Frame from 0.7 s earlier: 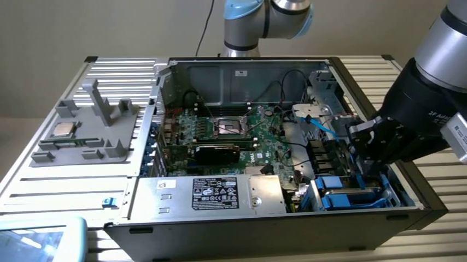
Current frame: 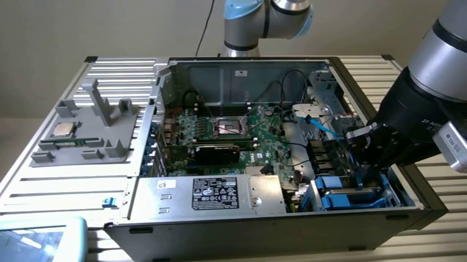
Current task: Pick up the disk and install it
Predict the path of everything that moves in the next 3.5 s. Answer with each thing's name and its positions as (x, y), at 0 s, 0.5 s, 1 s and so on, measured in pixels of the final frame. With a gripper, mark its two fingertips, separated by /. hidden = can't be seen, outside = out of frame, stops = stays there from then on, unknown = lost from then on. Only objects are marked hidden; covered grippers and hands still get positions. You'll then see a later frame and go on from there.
gripper: (366, 172)/(367, 172) (366, 173)/(366, 173) (370, 164)/(370, 164) (371, 154)/(372, 154) (370, 142)/(370, 142) (367, 128)/(368, 128) (367, 124)/(367, 124) (367, 124)/(367, 124)

